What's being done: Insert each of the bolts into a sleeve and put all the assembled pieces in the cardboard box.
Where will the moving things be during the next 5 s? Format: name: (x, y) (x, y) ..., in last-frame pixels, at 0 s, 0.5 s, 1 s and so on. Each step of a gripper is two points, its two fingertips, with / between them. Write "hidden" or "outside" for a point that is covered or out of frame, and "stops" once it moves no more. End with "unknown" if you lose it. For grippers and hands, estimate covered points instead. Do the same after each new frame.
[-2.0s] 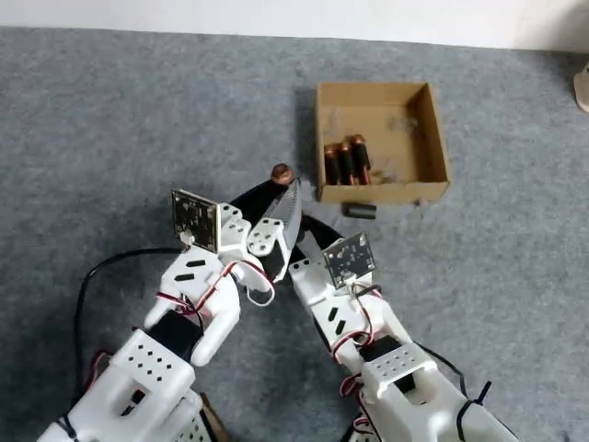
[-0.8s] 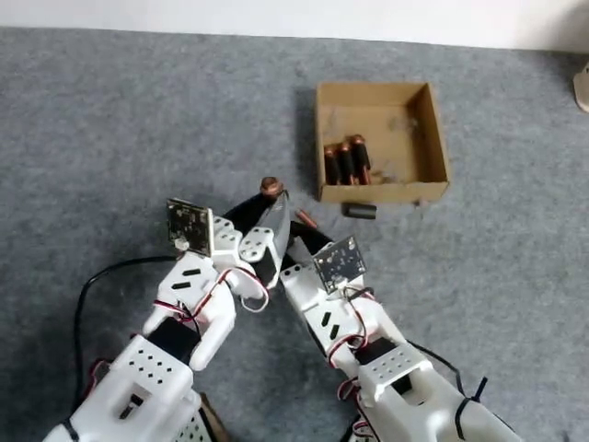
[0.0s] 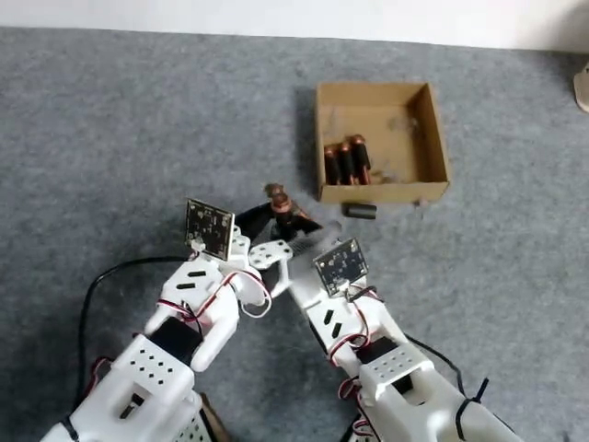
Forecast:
copper bolt: (284, 221) (328, 243) (359, 199) (361, 144) (365, 118) (371, 138) (377, 157) stops
black sleeve: (285, 226) (327, 246) (359, 202) (361, 143) (365, 115) (371, 133) (376, 151) stops
left gripper: (272, 206)/(339, 226) (215, 222)/(295, 235) (200, 239)/(276, 244) (200, 239)/(277, 244) (200, 239)/(278, 244) (200, 239)/(278, 244) (200, 239)/(278, 244) (196, 238)/(274, 242) (190, 237)/(267, 238) (179, 237)/(258, 232) (179, 237)/(258, 232)
right gripper: (275, 226)/(294, 218) (316, 242)/(338, 236) (347, 202)/(370, 199) (351, 146)/(372, 142) (355, 119)/(375, 114) (360, 134)/(381, 130) (365, 150)/(387, 146) (359, 190)/(373, 174) (354, 225)/(360, 198) (354, 227)/(360, 200) (356, 222)/(362, 201)

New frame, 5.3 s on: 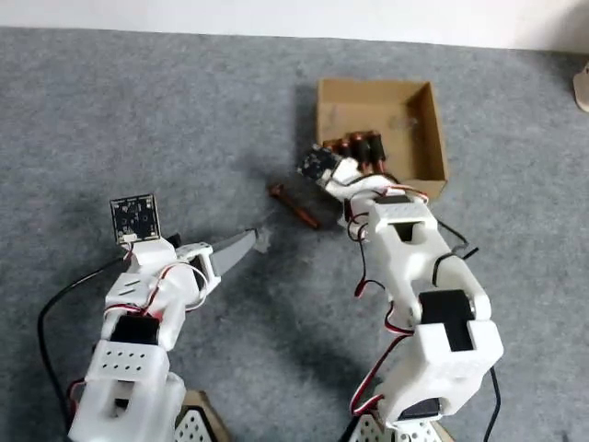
left gripper: (179, 237)/(258, 232) (195, 238)/(273, 242) (215, 241)/(293, 248) (214, 224)/(297, 212) (240, 204)/(319, 192) (260, 196)/(326, 173) (266, 196)/(320, 165) (268, 196)/(288, 182) (268, 198)/(280, 188) (268, 201)/(279, 191) (267, 204)/(278, 194)
right gripper: (357, 219)/(364, 202) (367, 202)/(383, 195) (374, 223)/(394, 221) (379, 226)/(400, 227) (380, 226)/(401, 228) (379, 227)/(401, 229) stops

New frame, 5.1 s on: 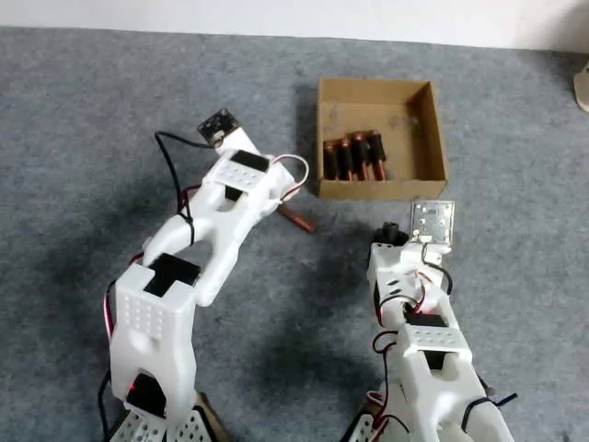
copper bolt: (287, 212) (286, 219) (286, 203) (281, 185) (298, 201) (300, 207) (293, 201) (294, 200) (298, 202) (303, 205) (318, 212)
black sleeve: (390, 234) (390, 234) (374, 236) (347, 226) (336, 225) (329, 227) (321, 228) (318, 230) (318, 232) (318, 234) (328, 232)
left gripper: (267, 204)/(278, 194) (270, 203)/(284, 197) (273, 183)/(289, 183) (266, 159)/(286, 163) (277, 172)/(300, 178) (278, 178)/(301, 185) (273, 173)/(294, 180) (275, 173)/(295, 179) (280, 175)/(300, 182) (285, 178)/(305, 185) (279, 192)/(318, 203)
right gripper: (379, 231)/(400, 233) (379, 231)/(400, 233) (363, 232)/(384, 231) (335, 223)/(355, 216) (323, 223)/(343, 212) (316, 225)/(336, 214) (309, 227)/(329, 216) (306, 229)/(326, 217) (306, 230)/(326, 218) (306, 231)/(327, 220) (316, 228)/(337, 218)

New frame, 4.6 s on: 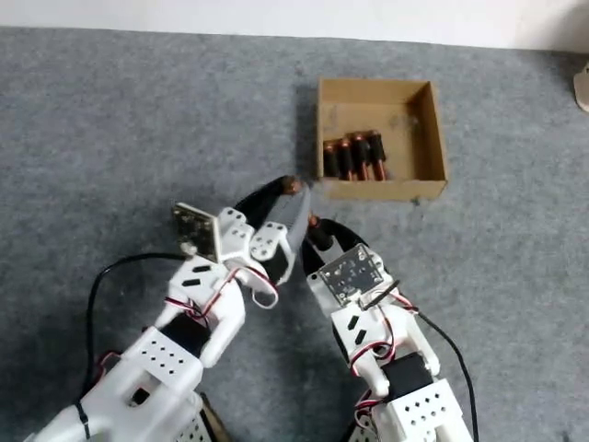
black sleeve: (375, 148) (375, 148) (375, 148) (375, 148) hidden hidden hidden (374, 161) stops
copper bolt: (304, 205) (321, 214) (339, 223) (363, 204) (373, 158) (382, 141) (397, 146) (412, 152) stops
black sleeve: (318, 234) (330, 232) (341, 229) (363, 208) (373, 159) (381, 137) (397, 142) (413, 147) stops
left gripper: (286, 179)/(306, 185) (277, 195)/(321, 208) (268, 211)/(336, 230) (259, 215)/(338, 236) (256, 213)/(335, 237) (250, 210)/(313, 232) (240, 207)/(278, 222) (229, 204)/(242, 212) (196, 236)/(203, 239) (165, 272)/(172, 273) (164, 293)/(170, 293)
right gripper: (306, 231)/(327, 220) (318, 227)/(339, 217) (330, 223)/(351, 214) (352, 206)/(373, 199) (362, 160)/(384, 155) (364, 149)/(387, 143) (369, 172)/(394, 164) (373, 194)/(402, 185) (369, 234)/(389, 227) (364, 273)/(376, 271) (368, 296)/(378, 294)

